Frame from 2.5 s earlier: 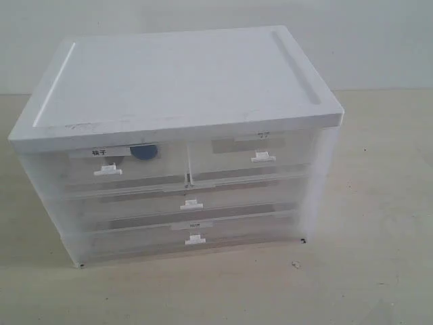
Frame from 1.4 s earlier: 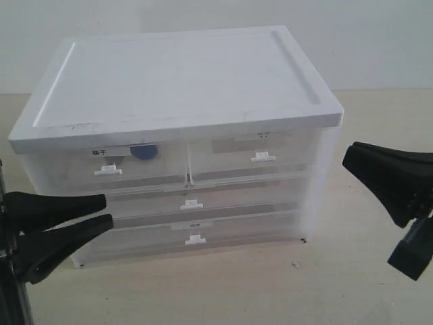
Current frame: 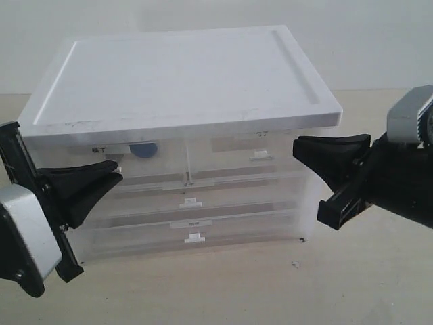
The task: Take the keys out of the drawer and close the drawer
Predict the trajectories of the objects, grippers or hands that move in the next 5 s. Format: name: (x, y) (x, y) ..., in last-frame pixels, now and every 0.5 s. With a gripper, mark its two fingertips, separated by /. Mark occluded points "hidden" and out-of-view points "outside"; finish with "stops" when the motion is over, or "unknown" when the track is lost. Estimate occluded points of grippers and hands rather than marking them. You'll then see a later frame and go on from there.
bunch of keys with blue fob: (133, 145) (129, 166) (127, 183) (127, 183) (127, 183) (127, 183) (127, 183) (127, 183) (129, 187) (131, 191) (121, 191)
small clear plastic drawer: (115, 152) (107, 181) (101, 204) (100, 204) (100, 205) (100, 205) (100, 205) (100, 205) (100, 208) stops
robot's left gripper: (115, 168)/(117, 172) (115, 197)/(116, 202) (109, 241)/(110, 246) (118, 188)/(120, 194) outside/(146, 25) outside (90, 37)/(106, 54) (136, 154)/(142, 184) (129, 164)/(137, 206) (136, 182)/(141, 208) (132, 150)/(136, 178)
robot's right gripper: (295, 144)/(295, 144) (295, 147)/(295, 147) (288, 145)/(288, 145) (286, 146)/(286, 146) (285, 147)/(285, 147) (283, 147)/(283, 147) (283, 148)/(283, 148) (283, 149)/(283, 149) (282, 150)/(282, 150) stops

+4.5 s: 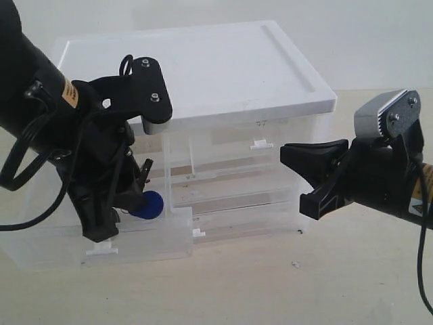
bunch of keys with blue fob: (131, 191) (121, 191) (107, 215) (99, 229) (98, 229) (98, 231) (100, 222) (109, 158) (212, 145) (211, 181) (203, 229)
robot's left gripper: (136, 182)/(141, 208) (132, 150)/(136, 178) (148, 75)/(150, 85) (190, 122)/(191, 128) (113, 153)/(125, 190) (101, 193)/(108, 231) (98, 185)/(99, 195) (127, 115)/(129, 127) (227, 107)/(229, 119) (208, 150)/(209, 159) (202, 139)/(206, 161)
robot's right gripper: (281, 152)/(281, 152) (280, 152)/(280, 152) (280, 152)/(280, 152) (281, 153)/(281, 153) (280, 157)/(280, 157) (280, 157)/(280, 157) (279, 158)/(279, 158) stops

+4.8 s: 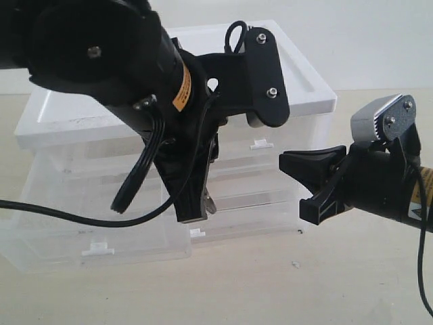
bunch of keys with blue fob: (201, 180) (206, 303) (207, 306) (208, 308) stops
small clear plastic drawer: (97, 213) (97, 213) (102, 204) (106, 194) (109, 180) (115, 157) (117, 147) stops
robot's left gripper: (206, 149)/(207, 158) (202, 133)/(209, 163) (232, 161)/(234, 167) (81, 281)/(83, 286) (88, 223)/(90, 228) (86, 174)/(88, 177) (99, 165)/(102, 168) outside/(1, 112) outside outside (42, 102)/(44, 101)
robot's right gripper: (279, 159)/(279, 159) (278, 161)/(278, 161) (278, 161)/(278, 161) (278, 163)/(278, 163) (276, 164)/(276, 164) (275, 166)/(275, 166) (275, 166)/(275, 166) (320, 122)/(320, 122) (360, 119)/(360, 119) (343, 127)/(343, 127) (329, 124)/(329, 124)

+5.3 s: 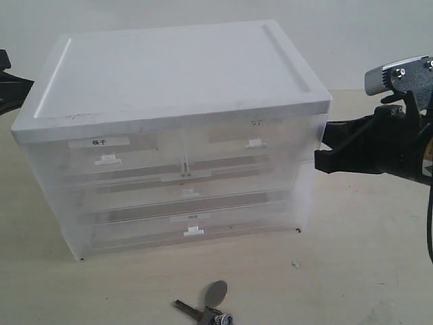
bunch of keys with blue fob: (209, 311) (209, 311) (209, 311) (209, 311) (209, 311) (216, 297) (218, 283) (211, 277) stops
small clear plastic drawer: (114, 146) (99, 140) (100, 133) (112, 133) stops
plastic drawer cabinet with white top: (176, 133) (165, 133) (169, 130) (180, 133) stops
robot's left gripper: (47, 93)/(49, 92) (49, 101)/(50, 99) (62, 89)/(64, 88) (13, 63)/(15, 62) (146, 308)/(148, 312) outside (196, 277)/(198, 279) (169, 214)/(171, 217) (16, 140)/(19, 144) (1, 153)/(3, 157) (4, 163)/(6, 167)
robot's right gripper: (312, 133)/(312, 133) (300, 140)/(300, 140) (299, 146)/(299, 146) (355, 114)/(355, 114) (374, 96)/(374, 96) (374, 96)/(374, 96) (371, 107)/(371, 107) (392, 90)/(392, 90) outside outside outside

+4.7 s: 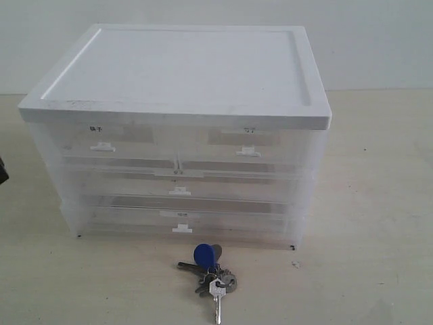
robot's left gripper: (4, 161)/(5, 165) (4, 163)/(6, 167) (3, 161)/(5, 165) (47, 258)/(49, 262) outside outside outside stops

